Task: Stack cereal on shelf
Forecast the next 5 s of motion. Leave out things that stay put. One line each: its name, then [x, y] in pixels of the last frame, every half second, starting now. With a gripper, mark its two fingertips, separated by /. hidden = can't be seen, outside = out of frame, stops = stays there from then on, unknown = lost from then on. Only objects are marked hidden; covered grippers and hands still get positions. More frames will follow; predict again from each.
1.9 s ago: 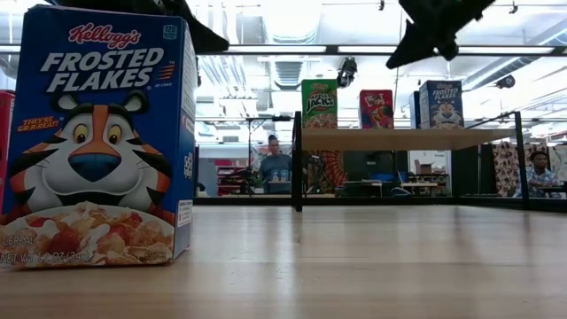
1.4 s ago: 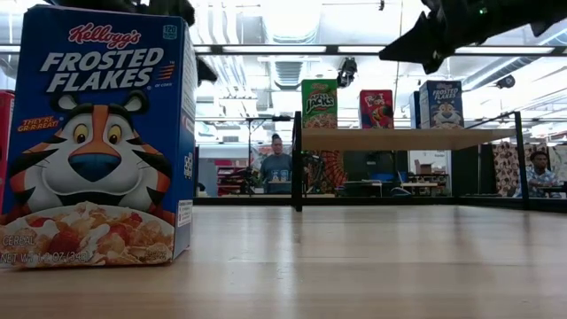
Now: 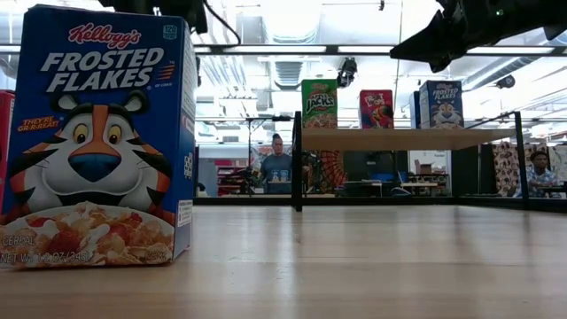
red Froot Loops cereal box: hidden hidden [168, 176] [169, 176] [179, 164] [228, 110] [277, 56] [317, 20] [344, 10] [360, 18] [368, 38]
robot's left gripper: [157, 133]/[168, 131] [159, 130]/[169, 127] [162, 139]/[173, 136] [164, 146]/[173, 145] [165, 146]/[171, 145] [194, 107]/[197, 101] [255, 43]/[258, 32] outside outside [342, 5]/outside [349, 36]/[357, 31]
robot's right gripper: [391, 50]/[391, 50] [391, 50]/[391, 50] [391, 50]/[391, 50] [391, 50]/[391, 50] [391, 50]/[391, 50] [396, 36]/[396, 36] [413, 6]/[413, 6] outside outside outside outside

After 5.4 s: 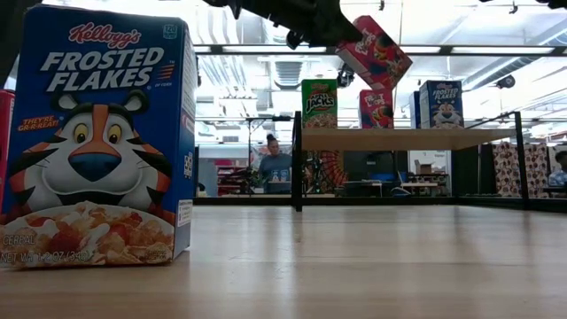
red Froot Loops cereal box: [374, 53] [368, 53] [371, 65] [378, 86] [378, 87] [373, 93] [369, 97] stops
robot's left gripper: [351, 42]/[359, 38] [345, 40]/[353, 36] [354, 48]/[362, 43] [360, 68]/[367, 65] [360, 70]/[368, 67] [361, 68]/[370, 64] [360, 60]/[369, 56] [353, 47]/[360, 40] [346, 20]/[350, 12] [312, 12]/[316, 4] [264, 15]/[266, 6]
robot's right gripper: outside outside outside outside outside outside outside outside outside outside [406, 28]/[406, 28]

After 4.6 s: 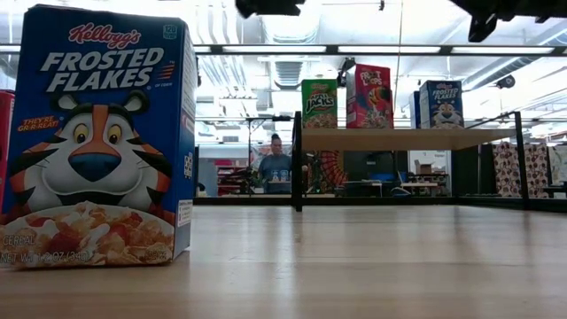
red Froot Loops cereal box: [369, 97] [369, 97] [369, 97] [369, 97] [369, 97] [369, 97] [369, 97] [371, 97] [377, 100] [383, 103] [384, 105]
robot's left gripper: [302, 12]/[305, 4] [259, 18]/[260, 9] [257, 20]/[258, 12] [257, 20]/[258, 13] [256, 22]/[257, 16] [256, 23]/[256, 17] [255, 26]/[256, 21] stops
robot's right gripper: [428, 5]/[428, 5] [403, 29]/[403, 29] [384, 42]/[384, 42] [372, 41]/[372, 41] [365, 47]/[364, 48] [369, 55]/[367, 59] [370, 70]/[364, 75] [370, 71]/[365, 74] [373, 74]/[370, 76] [380, 81]/[378, 83] [381, 83]/[379, 85]

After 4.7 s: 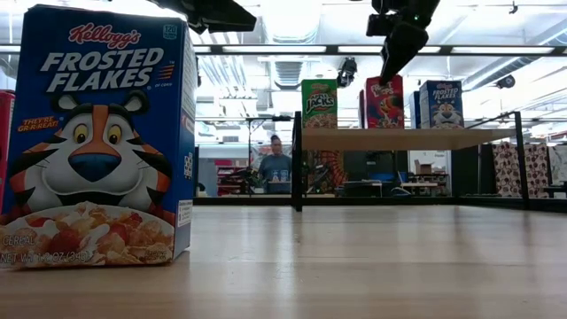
robot's left gripper: [254, 28]/[255, 24] [254, 28]/[255, 24] [254, 28]/[255, 24] [254, 29]/[255, 24] [252, 35]/[253, 30] [249, 42]/[249, 38] [249, 42]/[249, 38] [249, 42]/[249, 38] [235, 62]/[239, 60] [205, 91]/[212, 89] [147, 124]/[156, 125]
robot's right gripper: [381, 83]/[379, 85] [381, 83]/[378, 85] [381, 83]/[378, 85] [379, 79]/[377, 80] [373, 47]/[372, 52] [400, 83]/[400, 83] [397, 84]/[397, 84] [397, 84]/[397, 84] [388, 63]/[388, 63] [379, 55]/[379, 55] [377, 58]/[377, 58]

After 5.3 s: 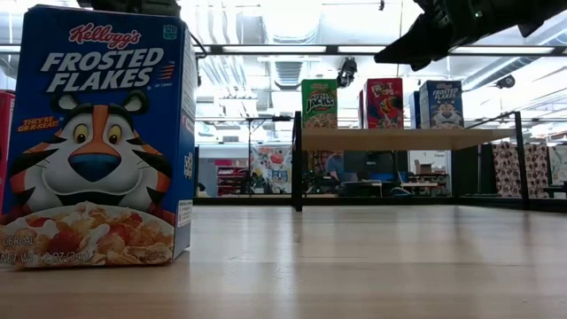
green Apple Jacks cereal box: hidden hidden hidden hidden hidden hidden hidden hidden [320, 54] [322, 76] [322, 86]
robot's left gripper: [128, 129]/[138, 130] [122, 131]/[138, 133] [123, 136]/[139, 138] [122, 150]/[137, 153] [124, 150]/[135, 152] [145, 132]/[154, 131] [201, 66]/[207, 58] [273, 24]/[275, 17] [311, 29]/[313, 26] [313, 61]/[316, 60] [312, 66]/[316, 64]
robot's right gripper: [376, 55]/[376, 55] [376, 56]/[376, 56] [376, 56]/[376, 56] [377, 56]/[376, 56] [377, 57]/[377, 57] [397, 45]/[397, 45] [405, 39]/[405, 39] stops

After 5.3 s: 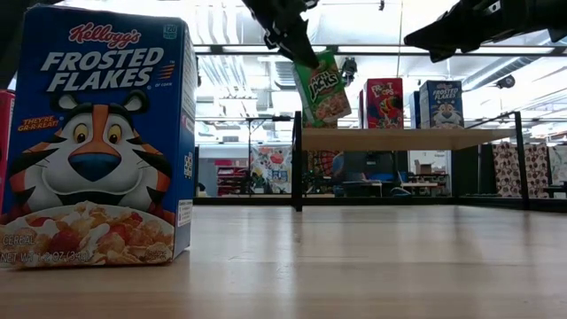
green Apple Jacks cereal box: [322, 89] [337, 95] [337, 95] [337, 95] [337, 95] [337, 95] [337, 95] [337, 95] [337, 95] [335, 95] [331, 96]
robot's left gripper: [312, 68]/[315, 66] [314, 67]/[320, 65] [299, 58]/[302, 54] [280, 52]/[282, 48] [272, 51]/[276, 49] [284, 58]/[288, 57] [299, 60]/[300, 60] [305, 71]/[305, 71] [313, 78]/[313, 78] [313, 84]/[313, 84] [308, 88]/[308, 88]
robot's right gripper: [407, 36]/[407, 36] [407, 36]/[407, 36] [403, 44]/[403, 44] [394, 57]/[394, 57] [379, 63]/[379, 63] [367, 62]/[367, 62] [364, 71]/[364, 71] [361, 82]/[362, 82] [354, 83]/[354, 83] [351, 84]/[351, 84] [350, 88]/[350, 88]

